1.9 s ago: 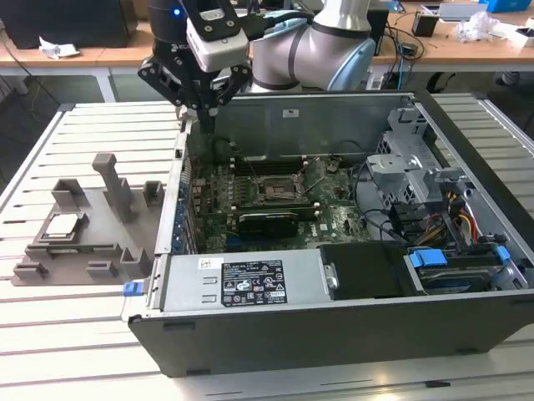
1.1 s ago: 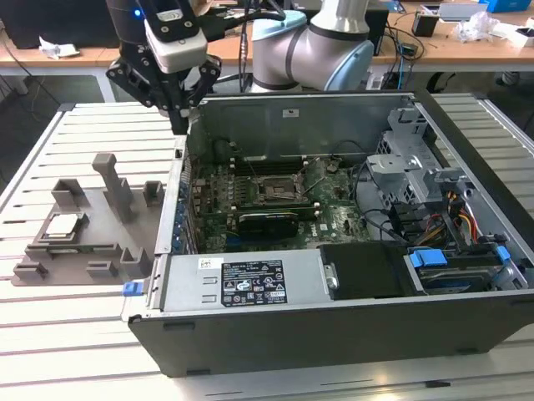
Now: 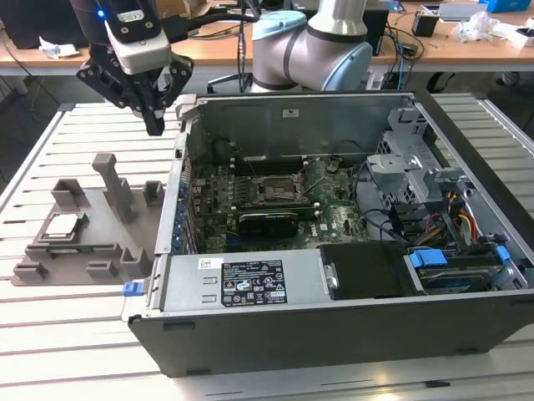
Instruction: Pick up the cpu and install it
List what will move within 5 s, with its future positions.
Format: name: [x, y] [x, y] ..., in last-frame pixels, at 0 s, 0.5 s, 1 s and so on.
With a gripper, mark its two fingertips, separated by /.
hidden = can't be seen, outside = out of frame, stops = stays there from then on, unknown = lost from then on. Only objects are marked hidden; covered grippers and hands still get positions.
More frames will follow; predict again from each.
gripper: [158, 141]/[158, 141] [151, 141]/[150, 141] [140, 141]/[140, 141] [133, 142]/[132, 142] [124, 142]/[124, 142] [115, 142]/[115, 142] [105, 143]/[105, 143] [96, 143]/[95, 143] [86, 143]/[85, 143] [74, 144]/[73, 144] [63, 144]/[63, 144]

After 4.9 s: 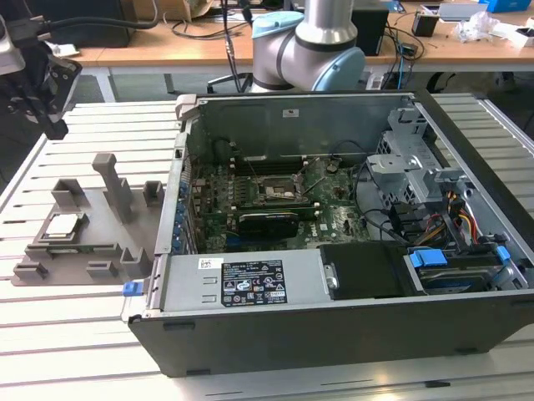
gripper: [65, 144]/[65, 144] [56, 145]/[56, 145] [49, 145]/[49, 145] [41, 145]/[40, 145] [28, 146]/[28, 146] [21, 146]/[21, 146] [14, 146]/[13, 146] [8, 146]/[7, 146] [2, 147]/[2, 147] outside outside

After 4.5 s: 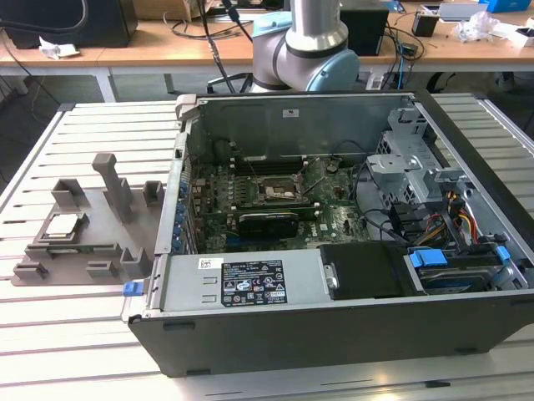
gripper: outside outside outside outside outside [7, 144]/outside [8, 145]/outside [12, 147]/outside [17, 153]/outside [20, 157]/outside [23, 160]/outside

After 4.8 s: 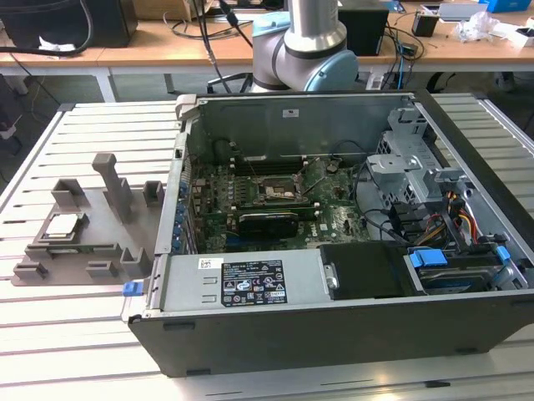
gripper: [22, 159]/outside [24, 162]/outside [26, 165]/outside [27, 167]/outside [29, 169]/outside [32, 173]/outside [33, 175]/outside [35, 177]/outside [36, 179]/outside [37, 181]/outside [39, 182]/outside

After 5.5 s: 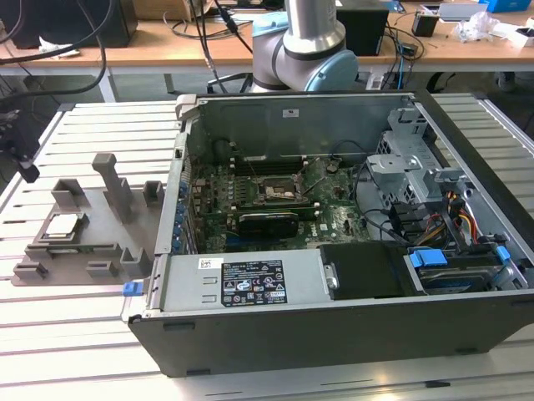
gripper: [40, 184]/outside [41, 186]/[0, 187] [42, 187]/[1, 189] [43, 189]/[3, 190] [45, 191]/[4, 192] [46, 193]/[6, 194] [47, 194]/[7, 196] [48, 196]/[9, 197] [50, 198]/[10, 199] stops

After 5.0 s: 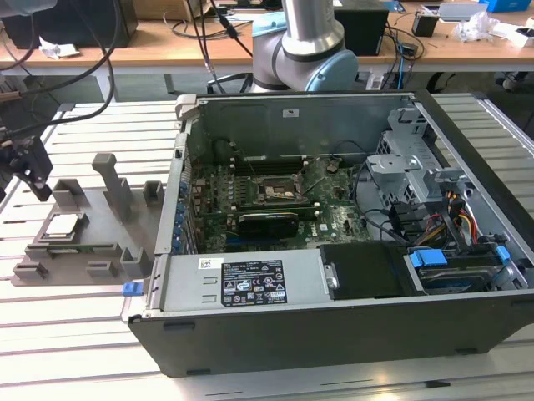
gripper: [52, 201]/[13, 202] [53, 202]/[14, 203] [54, 204]/[15, 205] [55, 205]/[17, 207] [56, 207]/[18, 208] [58, 209]/[20, 210] [58, 210]/[21, 211] [59, 211]/[22, 213] [61, 213]/[23, 214] stops

